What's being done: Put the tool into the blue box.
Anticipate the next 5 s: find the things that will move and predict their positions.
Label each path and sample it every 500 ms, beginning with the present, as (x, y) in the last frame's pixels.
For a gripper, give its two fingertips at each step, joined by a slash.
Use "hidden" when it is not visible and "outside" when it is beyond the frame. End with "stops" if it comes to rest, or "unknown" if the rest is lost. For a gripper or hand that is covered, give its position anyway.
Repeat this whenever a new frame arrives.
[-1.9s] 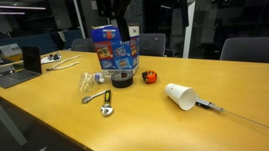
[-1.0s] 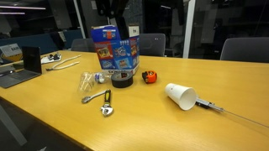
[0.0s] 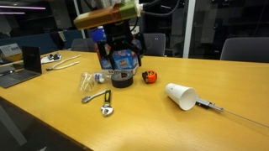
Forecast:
adjustable wrench with black and yellow handle: (107, 104) (107, 104) (107, 104) (107, 104) (108, 104) (110, 104) (111, 104) (125, 90) (139, 71) (141, 27) (136, 14)
gripper: (140, 65)/(116, 69) (125, 79)/(105, 76) (107, 85)/(87, 83) (99, 97)/(78, 98) (113, 102)/(93, 107) (118, 104)/(102, 107) (114, 104)/(107, 106) (128, 97)/(122, 98) (143, 74)/(137, 75) (148, 31)/(141, 34) (140, 18)/(135, 20)

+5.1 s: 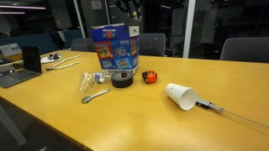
adjustable wrench with black and yellow handle: (135, 12) (131, 18) (127, 18) (123, 17) (120, 15) (120, 22) (123, 34) hidden hidden hidden hidden
gripper: (140, 18)/(134, 20) (135, 21)/(131, 23) (130, 22)/(126, 24) (127, 19)/(123, 21) (125, 16)/(120, 19) (124, 23)/(120, 25) (129, 25)/(118, 31) (131, 24)/(119, 31) (138, 3)/(124, 13) outside outside

